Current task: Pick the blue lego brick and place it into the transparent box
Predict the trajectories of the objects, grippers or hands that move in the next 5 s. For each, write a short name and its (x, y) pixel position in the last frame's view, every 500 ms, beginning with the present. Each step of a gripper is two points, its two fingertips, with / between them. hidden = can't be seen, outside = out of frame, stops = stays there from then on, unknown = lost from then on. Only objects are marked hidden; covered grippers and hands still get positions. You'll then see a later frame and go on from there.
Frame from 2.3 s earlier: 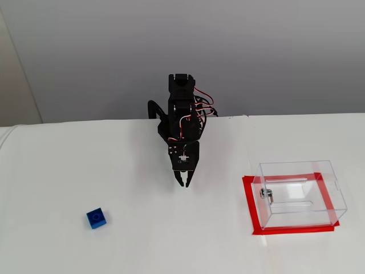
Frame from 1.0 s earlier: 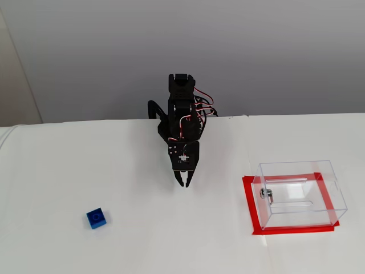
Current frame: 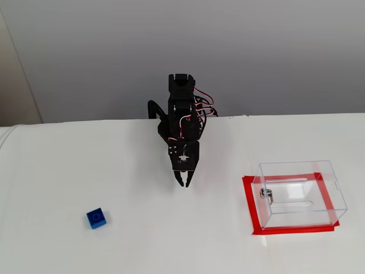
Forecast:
gripper: (185, 185)/(185, 185) (185, 185)/(185, 185) (185, 185)/(185, 185) (185, 185)/(185, 185) (185, 185)/(185, 185) (185, 185)/(185, 185) (186, 185)/(186, 185) (190, 181)/(190, 181) (176, 185)/(176, 185) (146, 189)/(146, 189) (122, 191)/(121, 191)

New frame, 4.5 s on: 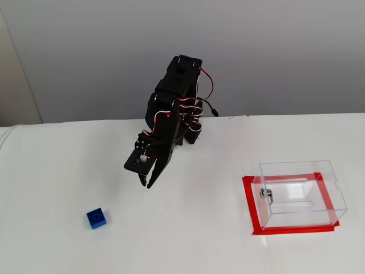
blue lego brick: (96, 219) (96, 219) (96, 219) (96, 219) (96, 219) (96, 219) (96, 219) (98, 222) (96, 220) (106, 217) (160, 205)
gripper: (146, 189)/(146, 189) (122, 191)/(121, 191) (110, 199)/(100, 192) (105, 208)/(90, 198) (102, 218)/(89, 206) (104, 226)/(92, 214) (104, 228)/(93, 216) (106, 228)/(99, 222) (105, 229)/(99, 222) (107, 227)/(98, 221) (144, 214)/(134, 211)

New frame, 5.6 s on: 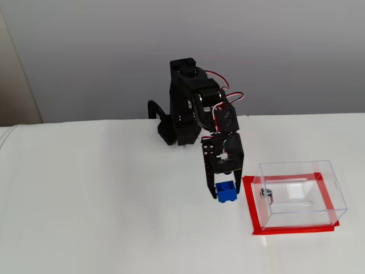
blue lego brick: (226, 192) (282, 175) (305, 174) (306, 173) (296, 188) (292, 194) stops
gripper: (232, 199)/(221, 202) (284, 179)/(276, 185) (305, 173)/(301, 180) (306, 173)/(302, 180) (306, 173)/(299, 185) (306, 173)/(298, 186) (303, 173)/(301, 176) (274, 173)/(273, 173) (221, 171)/(221, 172) (195, 174)/(194, 174) (192, 183)/(192, 183)

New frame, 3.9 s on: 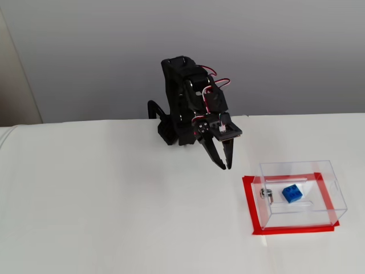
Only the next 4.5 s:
gripper: (229, 172)/(228, 173) (197, 173)/(197, 173) (193, 181)/(192, 181) (191, 186)/(191, 186) stops

